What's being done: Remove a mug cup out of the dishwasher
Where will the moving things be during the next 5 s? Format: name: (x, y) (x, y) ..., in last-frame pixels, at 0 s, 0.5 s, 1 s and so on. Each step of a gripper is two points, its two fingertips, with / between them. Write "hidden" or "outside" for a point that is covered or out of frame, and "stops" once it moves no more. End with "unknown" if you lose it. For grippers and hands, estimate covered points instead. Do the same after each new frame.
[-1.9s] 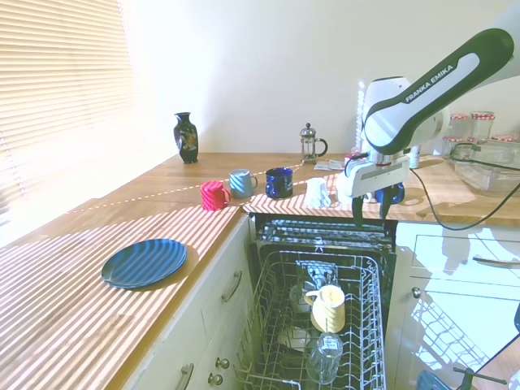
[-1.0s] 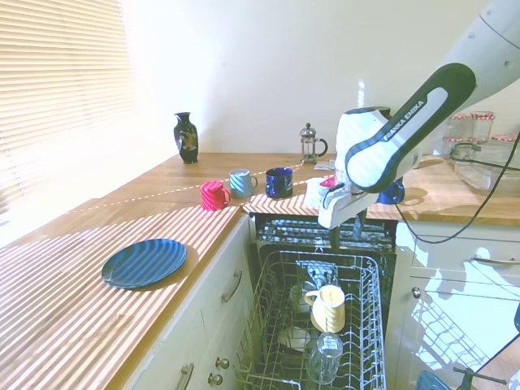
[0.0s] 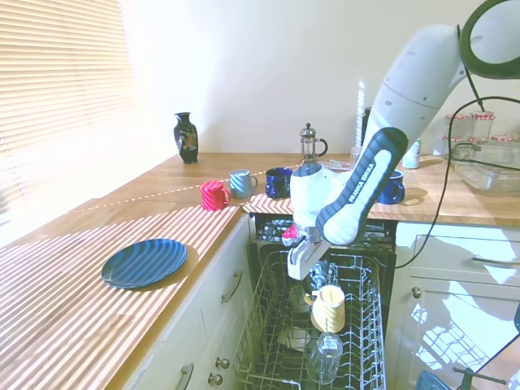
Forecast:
robot gripper: (310, 296)/(324, 276) (306, 303)/(321, 283) (306, 310)/(320, 290) (306, 308)/(320, 289) (305, 308)/(319, 289) (305, 310)/(318, 292) (305, 312)/(318, 293) (309, 313)/(319, 294) (312, 311)/(319, 297) (316, 308)/(320, 301) (318, 306)/(320, 302)

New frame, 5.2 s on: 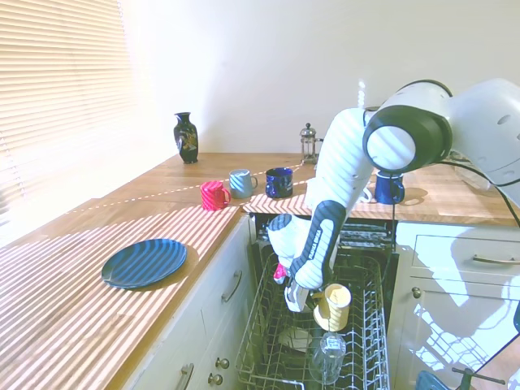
yellow mug: (331, 307) (331, 305) (330, 298) (321, 290) (308, 270) (296, 242) (286, 214) (284, 197) (287, 194) (292, 191) (296, 188)
robot gripper: (318, 306)/(320, 301) (317, 304)/(319, 299) (315, 297)/(318, 292) (307, 288)/(310, 284) (294, 267)/(297, 262) (282, 239)/(284, 234) (271, 214)/(275, 210) (268, 198)/(273, 194) (272, 196)/(276, 191) (277, 192)/(281, 188) (281, 187)/(285, 183)

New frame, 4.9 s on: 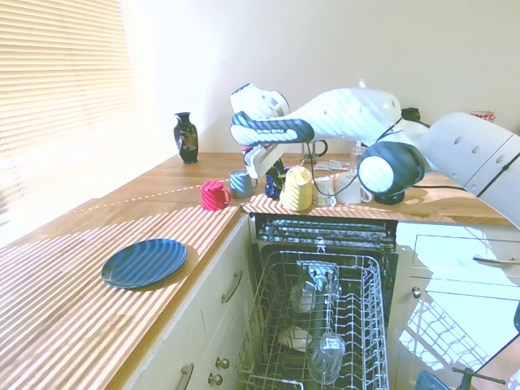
robot gripper: (281, 188)/(285, 184) (281, 186)/(285, 182) (281, 185)/(285, 181) (281, 183)/(285, 179) (281, 182)/(285, 178) (280, 181)/(285, 176) (277, 179)/(285, 172) (272, 173)/(286, 162) (273, 141)/(291, 130) (277, 115)/(297, 105) (279, 110)/(300, 102)

